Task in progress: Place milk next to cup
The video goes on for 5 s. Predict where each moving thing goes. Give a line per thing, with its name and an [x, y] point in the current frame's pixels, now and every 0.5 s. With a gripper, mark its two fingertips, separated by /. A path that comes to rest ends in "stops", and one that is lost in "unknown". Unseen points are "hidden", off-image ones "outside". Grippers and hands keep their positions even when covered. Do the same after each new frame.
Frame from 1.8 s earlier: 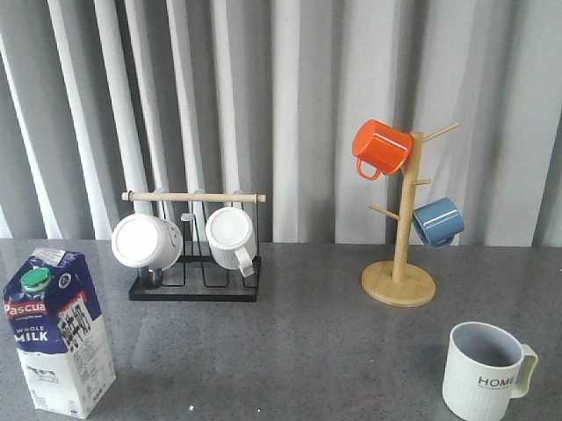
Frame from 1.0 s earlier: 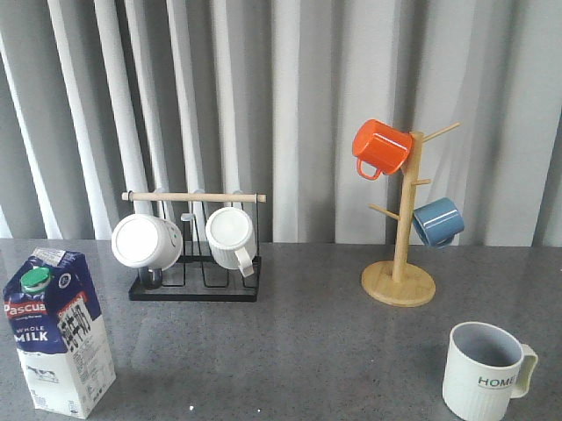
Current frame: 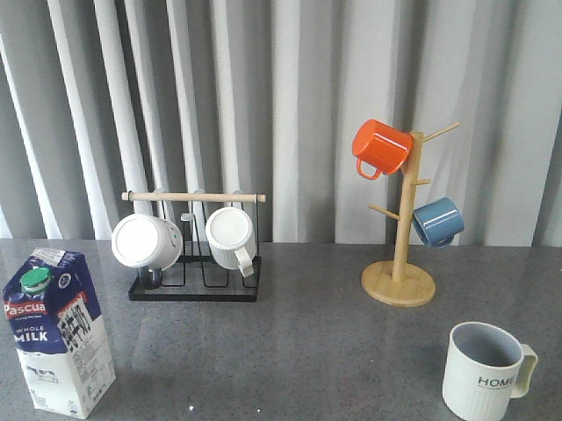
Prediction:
white HOME mug: [486, 371] [486, 371] [486, 371] [486, 371] [486, 371] [486, 371] [486, 371] [486, 371] [484, 370] [478, 360] [353, 345]
robot's right gripper: outside outside outside outside outside outside [551, 394]/outside [539, 387]/outside [521, 370]/[559, 366] [512, 345]/[515, 345] [384, 317]/[386, 317]

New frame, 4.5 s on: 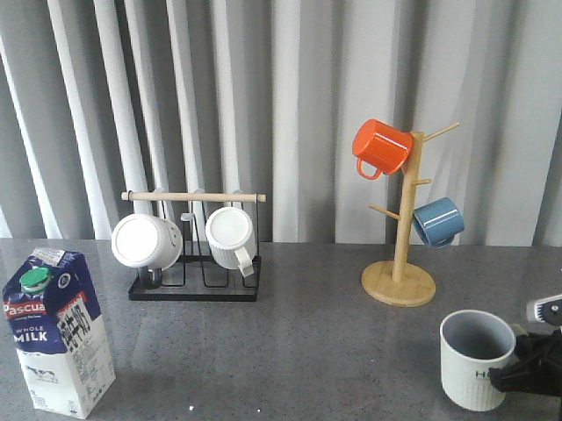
white HOME mug: [478, 360] [353, 345] [342, 371] [336, 386] stops
robot's left gripper: outside outside outside outside outside outside outside outside outside outside outside/[40, 229]
robot's right gripper: [512, 345]/[515, 344] [383, 318]/[385, 317] [366, 364]/[373, 361] [387, 342]/[415, 334] [555, 281]/outside outside outside outside outside stops

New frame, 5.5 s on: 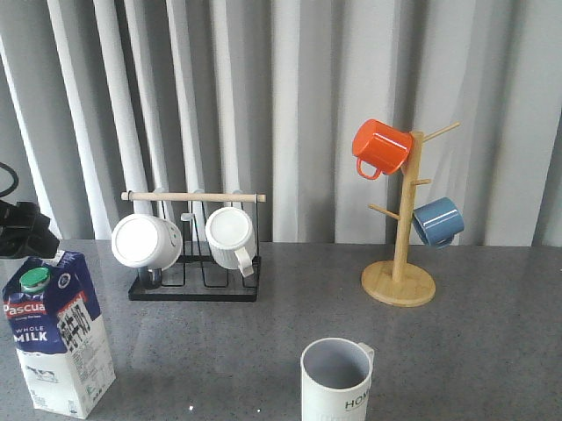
blue and white milk carton: [60, 332] [60, 332] [60, 332] [61, 332] [129, 277] [197, 287] [245, 331] [247, 339] [247, 342] stops
robot's left gripper: [3, 250]/[49, 251] [9, 262]/[54, 263] [24, 294]/[67, 294] [36, 302]/[63, 302] [100, 252]/[122, 251] [201, 240]/[222, 242] [233, 299]/[255, 304] [235, 306]/[256, 311] [233, 307]/[258, 314] [230, 307]/[262, 315] [226, 292]/[260, 299]

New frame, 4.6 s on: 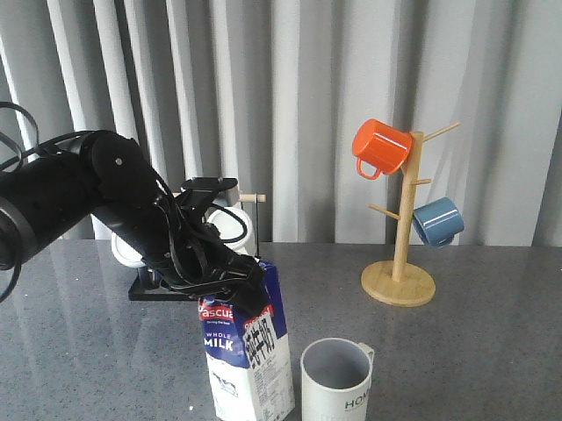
robot's left gripper: [230, 306]/[262, 314] [225, 289]/[259, 296] [197, 254]/[234, 263] [108, 170]/[139, 178] outside outside outside outside outside outside outside

